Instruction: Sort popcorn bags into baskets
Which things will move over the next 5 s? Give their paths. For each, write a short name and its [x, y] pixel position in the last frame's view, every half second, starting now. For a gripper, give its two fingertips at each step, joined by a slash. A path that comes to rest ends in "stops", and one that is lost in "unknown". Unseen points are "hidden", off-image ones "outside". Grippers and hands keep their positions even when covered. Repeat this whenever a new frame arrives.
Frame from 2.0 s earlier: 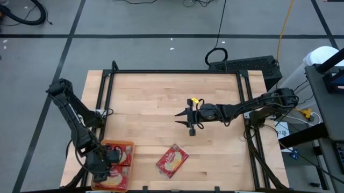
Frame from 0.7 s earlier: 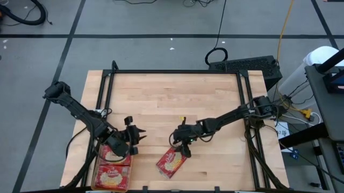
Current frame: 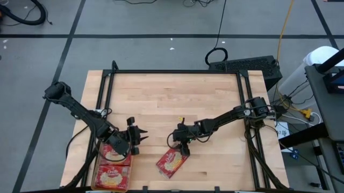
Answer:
red popcorn bag: [173, 161] [173, 160] [174, 156] [174, 156] [174, 154] [174, 148] [178, 139] [178, 131] [175, 123] [171, 122] [162, 122]
robot's left gripper: [148, 132]/[149, 137] [150, 131]/[151, 135] [157, 125]/[158, 129] [160, 132]/[161, 136] [161, 133]/[162, 137] [169, 134]/[170, 138] [171, 133]/[173, 142] [174, 128]/[174, 128] [175, 117]/[177, 123] [171, 122]/[171, 123] [156, 121]/[156, 122]
robot's right gripper: [173, 148]/[173, 142] [175, 147]/[175, 146] [173, 131]/[173, 131] [172, 139]/[172, 134] [172, 140]/[172, 139] [174, 132]/[174, 132] [175, 126]/[175, 126] [174, 121]/[174, 121] [175, 119]/[175, 119] [176, 120]/[176, 118] [169, 122]/[171, 111]

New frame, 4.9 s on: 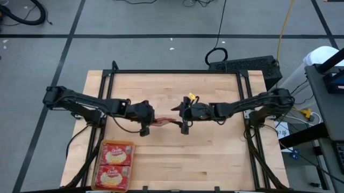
red popcorn bag: [162, 122] [162, 122] [161, 123] [161, 124] [148, 131] [120, 146] [116, 153] stops
robot's left gripper: [157, 121]/[157, 121] [156, 121]/[156, 122] [154, 116]/[155, 124] [155, 122]/[155, 124] [140, 129]/[140, 129] [113, 141]/[113, 142] [106, 149]/[106, 150] [110, 146]/[110, 152] [114, 140]/[114, 149] [133, 125]/[134, 128] [143, 125]/[143, 126]
robot's right gripper: [170, 121]/[172, 111] [164, 126]/[164, 121] [166, 123]/[166, 122] [167, 124]/[167, 123] [170, 127]/[170, 122] [173, 131]/[173, 125] [171, 136]/[170, 130] [171, 136]/[170, 130] [171, 136]/[170, 130] [175, 128]/[174, 124] [189, 120]/[189, 120]

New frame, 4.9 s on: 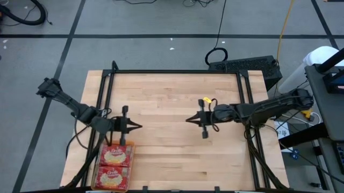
robot's left gripper: [142, 127]/[142, 127] [146, 120]/[146, 121] [147, 116]/[147, 117] [144, 114]/[144, 114] [142, 113]/[142, 114] [142, 114]/[142, 114] [140, 117]/[140, 117] [137, 113]/[137, 113] [136, 110]/[136, 110] stops
robot's right gripper: [185, 120]/[185, 120] [199, 116]/[199, 116] [207, 116]/[207, 116] [211, 116]/[211, 116] [215, 115]/[215, 115] [217, 118]/[217, 118] [216, 116]/[216, 116] [218, 114]/[218, 114] stops

